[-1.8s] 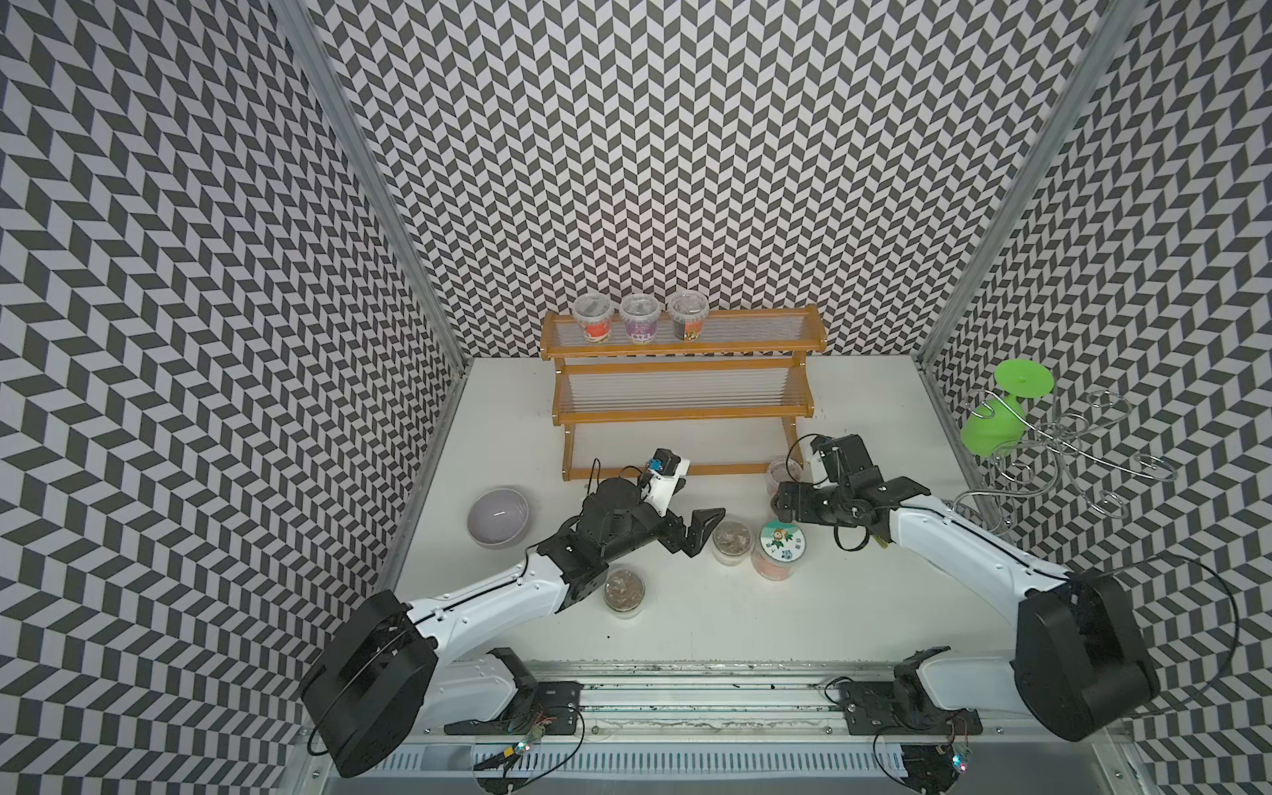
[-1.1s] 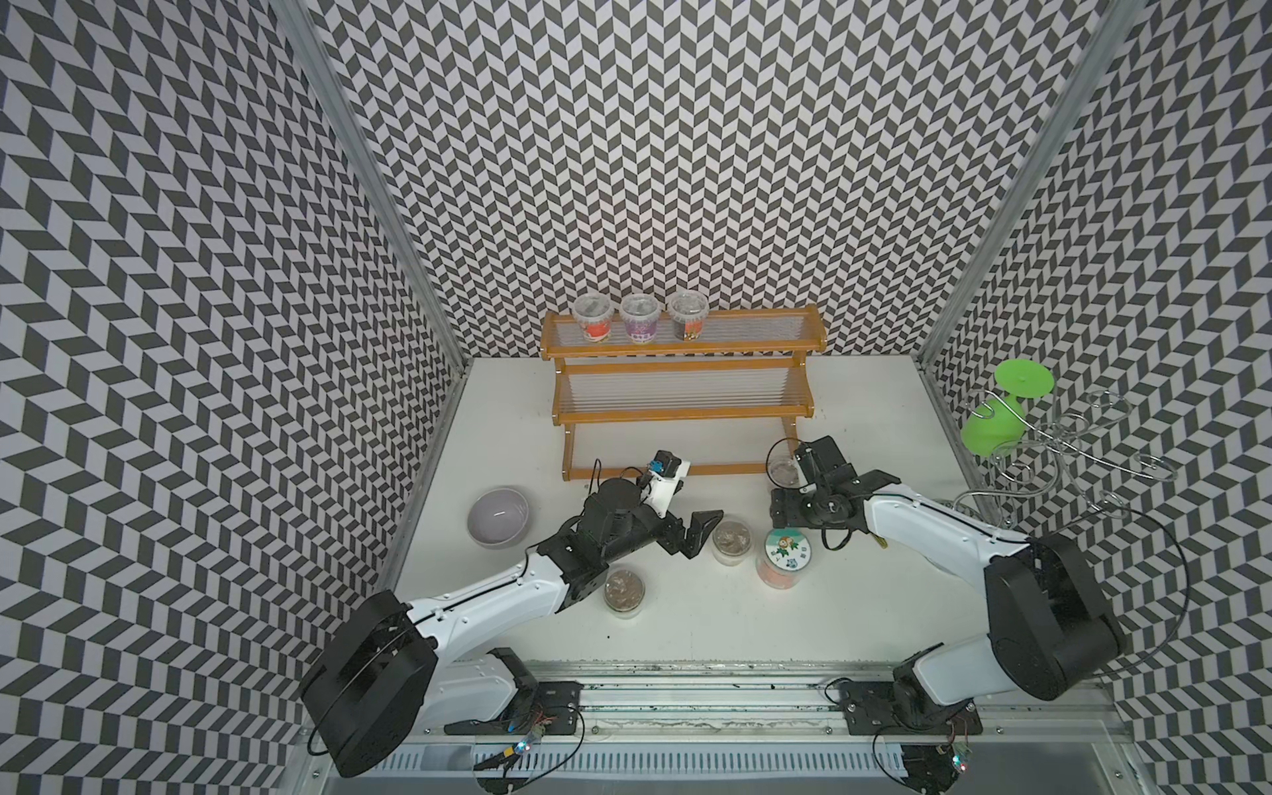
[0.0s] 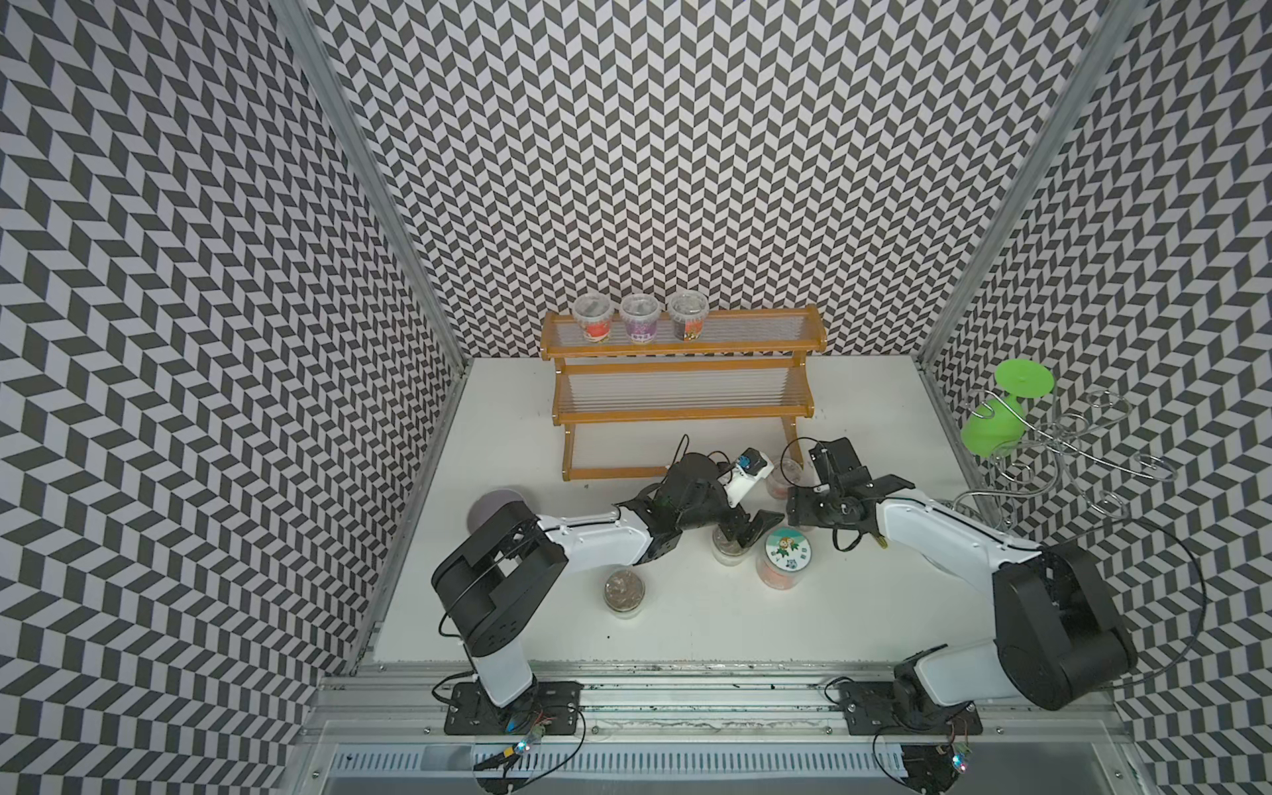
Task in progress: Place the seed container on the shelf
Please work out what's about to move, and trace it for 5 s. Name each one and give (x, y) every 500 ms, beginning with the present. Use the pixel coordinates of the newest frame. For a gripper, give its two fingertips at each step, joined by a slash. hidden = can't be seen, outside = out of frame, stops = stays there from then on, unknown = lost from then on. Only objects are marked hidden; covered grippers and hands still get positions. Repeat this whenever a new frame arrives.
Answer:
clear seed cup with yellow label: (799, 507) (799, 507) (803, 507) (815, 477) (817, 415) (794, 376) (770, 336) (757, 320) (749, 321) (740, 320) (735, 318)
robot's left gripper: (757, 481)/(783, 518) (755, 493)/(780, 528) (754, 492)/(780, 527) (754, 470)/(781, 506) (733, 452)/(763, 489) (722, 423)/(754, 459) (715, 402)/(748, 435) (709, 397)/(743, 430) (702, 392)/(737, 424) stops
robot's right gripper: (789, 509)/(827, 511) (789, 510)/(827, 512) (794, 508)/(830, 510) (801, 476)/(840, 478) (802, 410)/(842, 411) (777, 352)/(815, 353) (750, 317)/(786, 318) (742, 317)/(777, 318) (733, 322)/(768, 321) (721, 319)/(758, 318) (724, 315)/(761, 314)

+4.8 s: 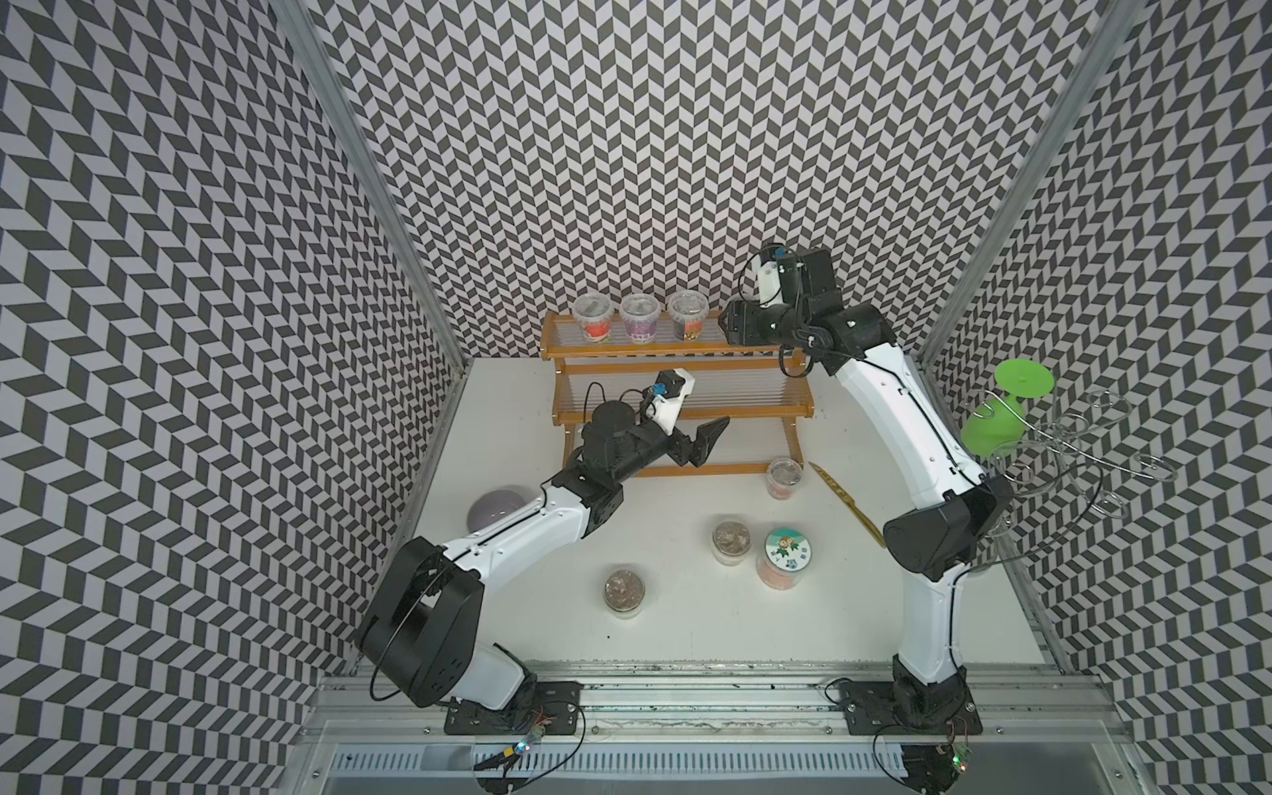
robot's left gripper: (692, 389)/(728, 419) (693, 391)/(729, 421) (692, 390)/(728, 420) (691, 390)/(727, 419) (691, 391)/(727, 420) (691, 393)/(727, 421) (669, 411)/(707, 438) (627, 455)/(671, 477) (646, 470)/(685, 484) (705, 484)/(742, 503) (705, 478)/(744, 494)
robot's right gripper: (722, 319)/(758, 318) (723, 316)/(760, 314) (721, 315)/(760, 314) (715, 318)/(752, 316) (714, 323)/(748, 321) (714, 328)/(748, 325) (764, 351)/(818, 345) (800, 441)/(852, 439) (784, 471)/(826, 475) (775, 491)/(817, 494) (769, 477)/(814, 477)

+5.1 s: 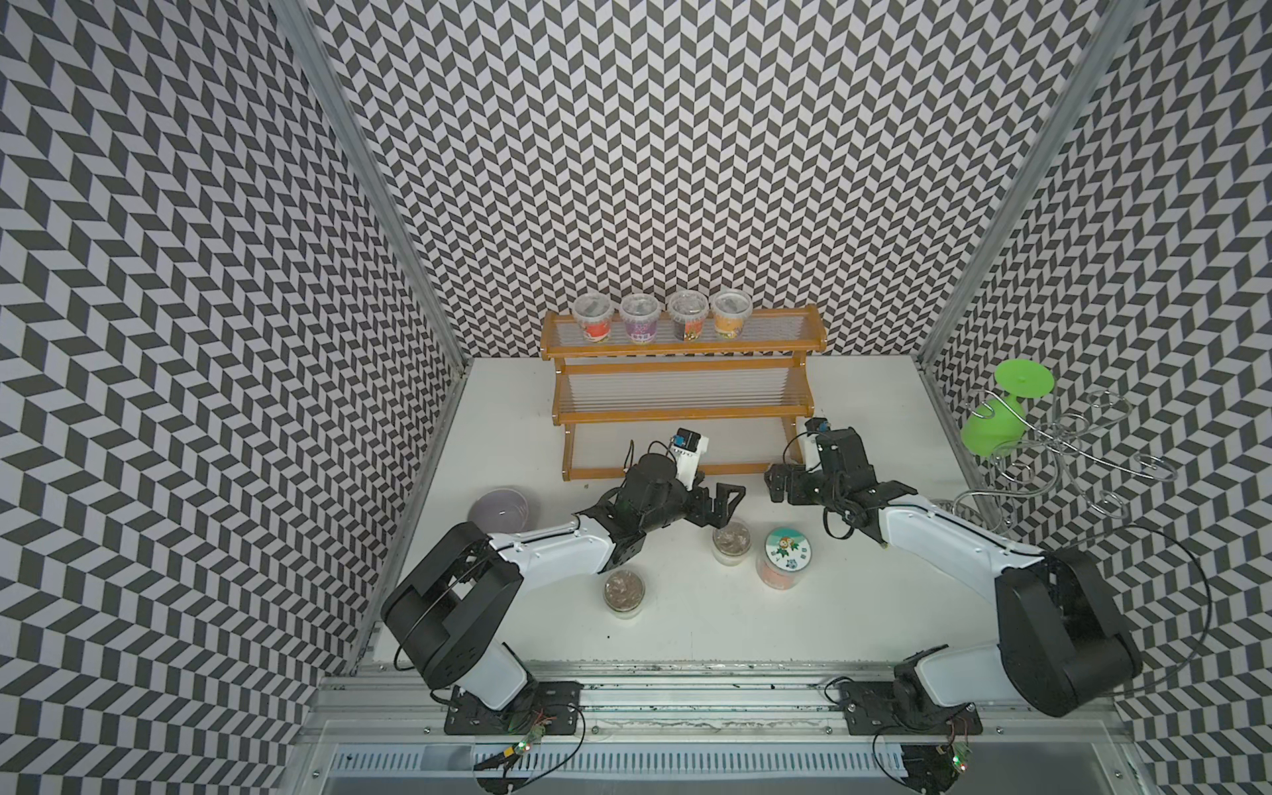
robot's left gripper: (705, 476)/(744, 492) (703, 473)/(743, 487) (700, 471)/(739, 485) (698, 468)/(738, 482) (698, 468)/(737, 483) (698, 468)/(737, 483) (698, 470)/(738, 484) (697, 472)/(737, 487) (699, 474)/(738, 492) (697, 479)/(733, 508) (731, 464)/(753, 505)

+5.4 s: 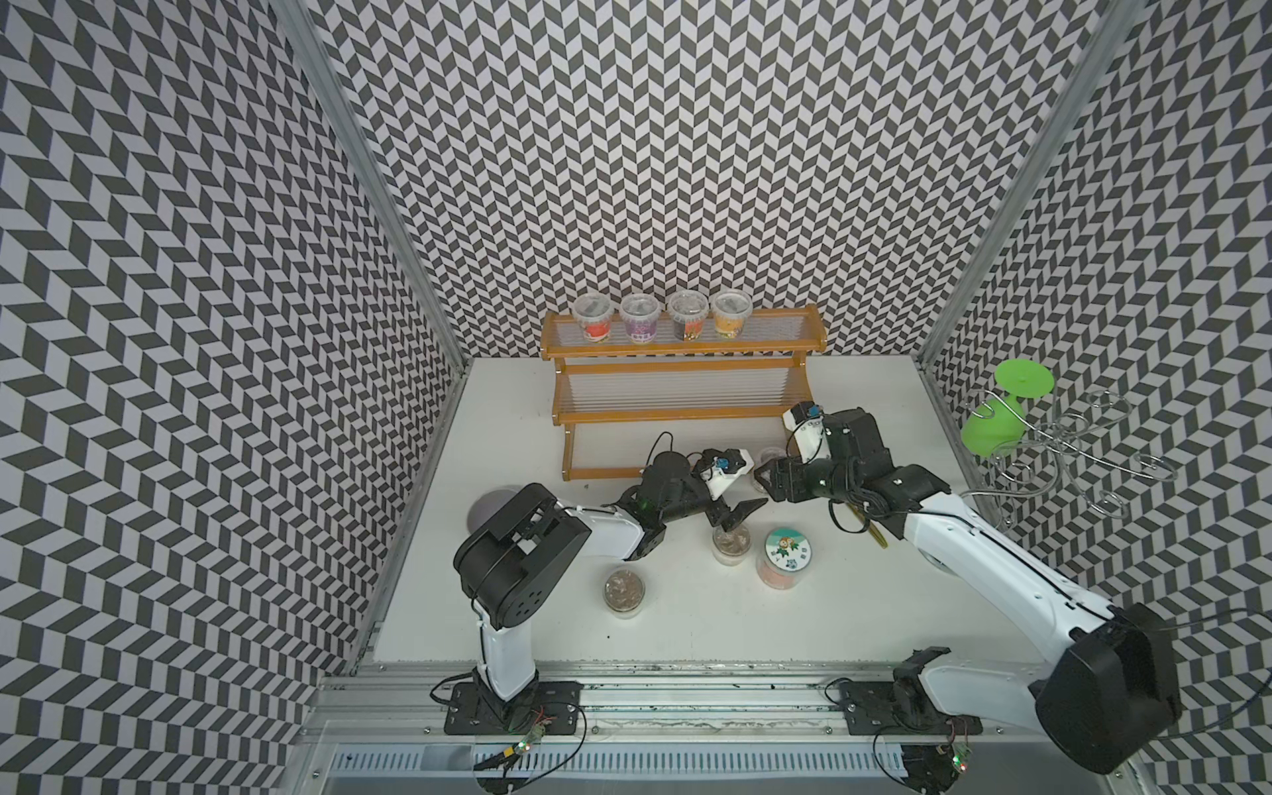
clear seed cup with red label: (773, 473) (773, 473) (773, 473) (771, 473) (771, 471) (770, 473) (771, 473) (778, 468) (790, 434) (786, 381) (775, 332)
robot's left gripper: (745, 461)/(767, 501) (757, 467)/(773, 500) (758, 469)/(773, 497) (758, 469)/(773, 495) (759, 469)/(774, 494) (758, 472)/(773, 496) (758, 474)/(773, 497) (757, 463)/(774, 491) (748, 450)/(767, 481) (740, 424)/(761, 454) (735, 412)/(758, 441)
robot's right gripper: (755, 475)/(787, 468) (753, 477)/(785, 470) (751, 475)/(784, 469) (751, 476)/(783, 469) (751, 473)/(783, 465) (750, 476)/(782, 466) (751, 477)/(781, 468) (760, 472)/(792, 465) (770, 434)/(804, 430) (767, 373)/(803, 371) (758, 322)/(795, 322)

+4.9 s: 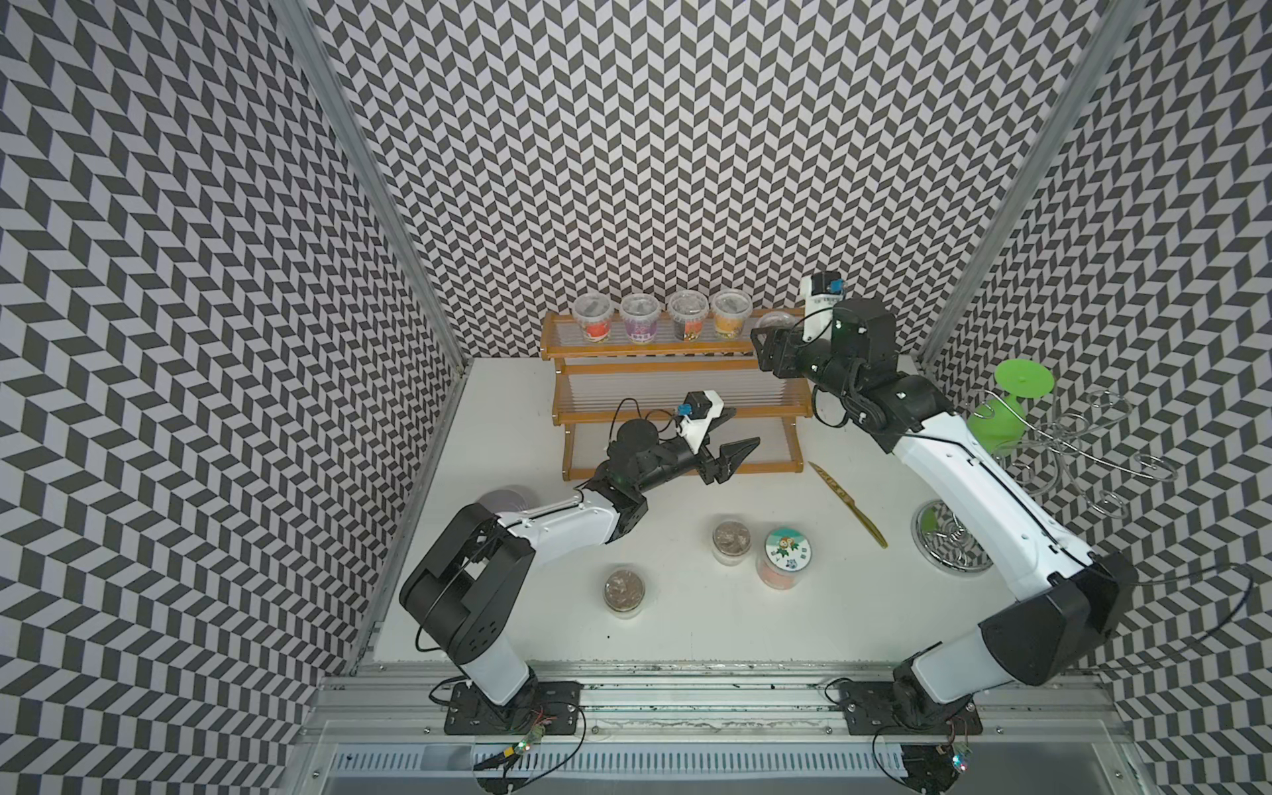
clear seed cup with red label: (775, 336) (775, 314) stops
robot's left gripper: (736, 412)/(759, 441) (734, 413)/(757, 442) (731, 411)/(754, 439) (731, 411)/(755, 439) (731, 411)/(755, 439) (732, 409)/(755, 437) (732, 409)/(755, 437) (696, 419)/(727, 449) (640, 452)/(684, 476) (609, 508)/(652, 513) (590, 534)/(633, 526)
robot's right gripper: (756, 332)/(793, 332) (759, 304)/(796, 307) (761, 297)/(797, 301) (759, 302)/(795, 308) (761, 303)/(798, 310) (757, 299)/(795, 306) (762, 297)/(802, 305) (787, 310)/(833, 314) (785, 423)/(823, 413) (746, 509)/(782, 494) (717, 542)/(752, 519)

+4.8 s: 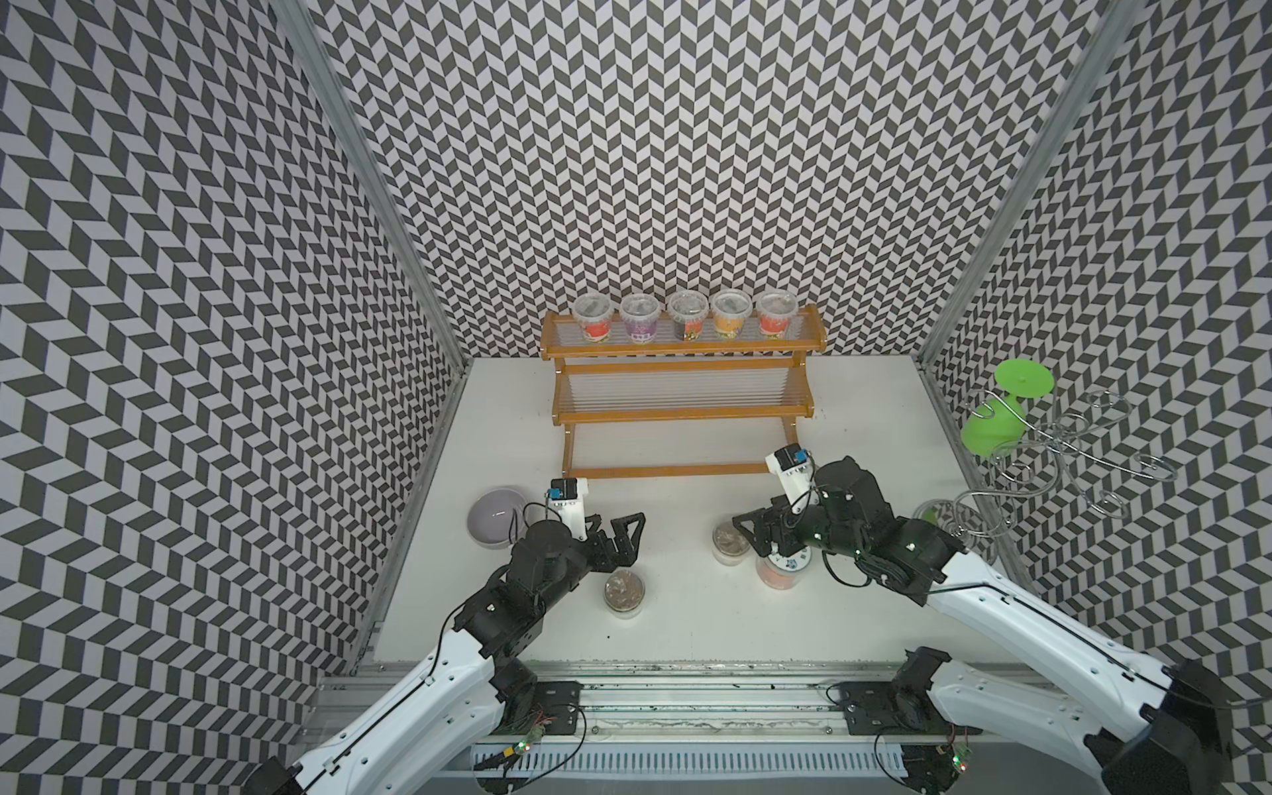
clear tub of brown seeds: (624, 592) (624, 592) (624, 592) (624, 593) (624, 594) (628, 586) (630, 582) (630, 579) (631, 577) (637, 560) (651, 525)
robot's left gripper: (599, 518)/(642, 517) (577, 548)/(621, 534) (573, 571)/(611, 545) (580, 570)/(616, 549) (590, 568)/(626, 551) (594, 569)/(630, 552) (568, 567)/(609, 544) (563, 565)/(605, 540) (562, 564)/(604, 539) (562, 563)/(603, 539) (551, 536)/(590, 511)
robot's right gripper: (733, 523)/(771, 505) (679, 578)/(707, 542) (648, 624)/(668, 570) (630, 623)/(649, 568) (616, 622)/(635, 567) (618, 608)/(640, 560) (619, 607)/(640, 558) (615, 600)/(637, 554) (615, 600)/(635, 556) (616, 584)/(639, 541) (636, 542)/(664, 510)

